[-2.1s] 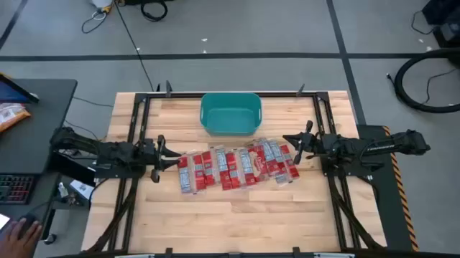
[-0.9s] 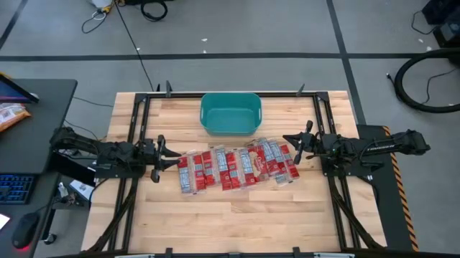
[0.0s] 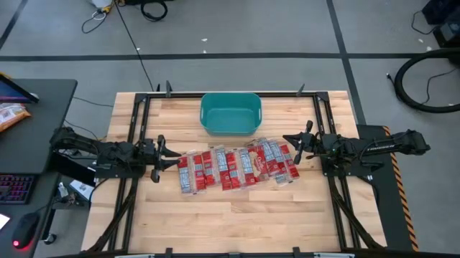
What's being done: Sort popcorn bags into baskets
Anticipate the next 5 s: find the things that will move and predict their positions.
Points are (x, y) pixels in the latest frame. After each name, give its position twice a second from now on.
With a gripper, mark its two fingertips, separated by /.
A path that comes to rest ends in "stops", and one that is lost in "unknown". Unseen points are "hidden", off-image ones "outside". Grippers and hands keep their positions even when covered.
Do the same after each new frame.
robot's right gripper: (282, 136)/(283, 135) (282, 134)/(283, 133) (288, 124)/(288, 123) (279, 133)/(279, 132) (264, 156)/(264, 156) (258, 170)/(258, 170) (255, 183)/(255, 182) (258, 189)/(258, 184) (260, 188)/(259, 176) (262, 184)/(261, 174) (259, 177)/(259, 170)

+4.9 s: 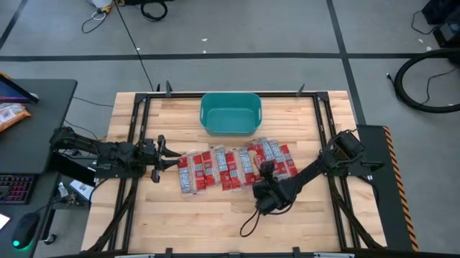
red popcorn bag: (254, 163) (253, 162) (257, 159) (243, 149) hidden hidden (234, 120) hidden (231, 123) stops
red popcorn bag: (241, 168) (239, 168) (231, 165) stops
robot's right gripper: (260, 178)/(260, 170) (257, 174)/(257, 173) (260, 167)/(260, 167) (246, 153)/(246, 153) (238, 117)/(238, 117) (238, 110)/(239, 110) (236, 114)/(238, 113) (212, 137)/(215, 133) (218, 164)/(220, 158) (224, 184)/(227, 171) (223, 187)/(224, 174)

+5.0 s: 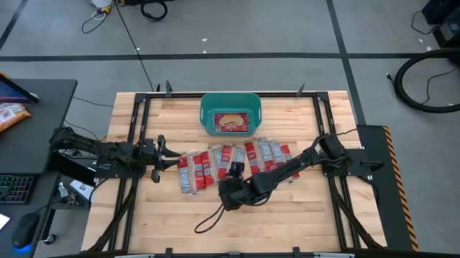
red popcorn bag: (231, 164) (231, 164) (233, 163) (236, 163) (233, 164) (231, 148) (229, 128) (227, 113) (226, 115) (233, 121) (235, 122)
robot's right gripper: (223, 187)/(224, 174) (225, 186)/(227, 174) (232, 182)/(233, 174) (235, 178)/(235, 176) (232, 170)/(232, 169) (225, 143)/(226, 143) (226, 109)/(226, 109) (221, 107)/(221, 107) (226, 110)/(227, 109) (244, 116)/(247, 113) (238, 117)/(242, 112)

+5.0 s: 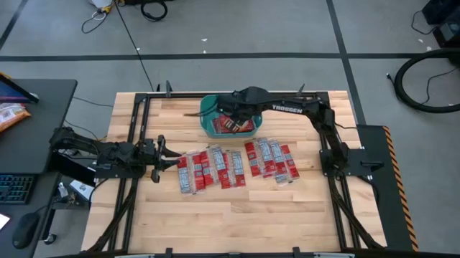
red popcorn bag: (260, 158) (260, 158) (260, 158) (260, 158) (259, 158) (254, 160) (248, 162) (234, 147) (222, 121) (226, 119) (228, 121)
robot's right gripper: (238, 117)/(242, 112) (232, 138)/(235, 131) (248, 164)/(251, 158) (261, 175)/(263, 168) (263, 178)/(263, 168) (262, 172)/(262, 169) (255, 163)/(255, 162) (238, 138)/(239, 138) (228, 110)/(228, 110) (225, 118)/(225, 118) (233, 122)/(234, 121)

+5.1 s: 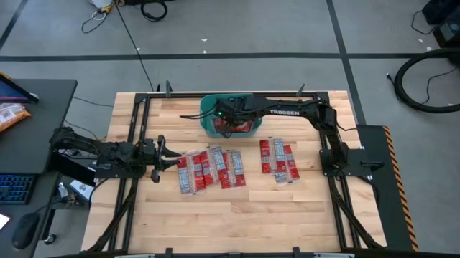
red popcorn bag: (272, 156) (272, 156) (272, 156) (272, 156) (272, 156) (272, 156) (272, 156) (272, 156) (272, 156) (271, 156) (261, 157)
robot's right gripper: (230, 121)/(230, 120) (218, 118)/(218, 118) (228, 112)/(228, 112) (244, 114)/(248, 111) (243, 129)/(248, 123) (251, 150)/(254, 144) (262, 167)/(264, 160) (271, 177)/(271, 170) (275, 175)/(276, 166) (275, 170)/(275, 169) (265, 160)/(265, 159)

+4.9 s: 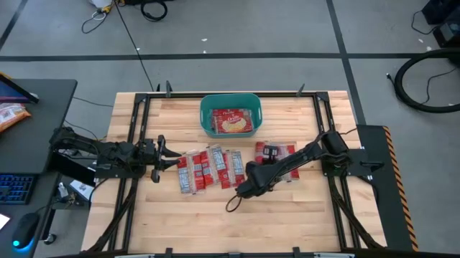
red popcorn bag: (267, 157) (241, 158) (218, 125) (222, 123) (226, 122) (230, 120) stops
robot's right gripper: (270, 162)/(270, 162) (246, 146)/(246, 146) (230, 121)/(230, 121) (228, 115)/(228, 115) (237, 116)/(238, 114) (240, 125)/(244, 120) (213, 162)/(215, 155) (213, 190)/(213, 179) (217, 185)/(215, 176) (218, 179)/(218, 179) (222, 157)/(222, 157)

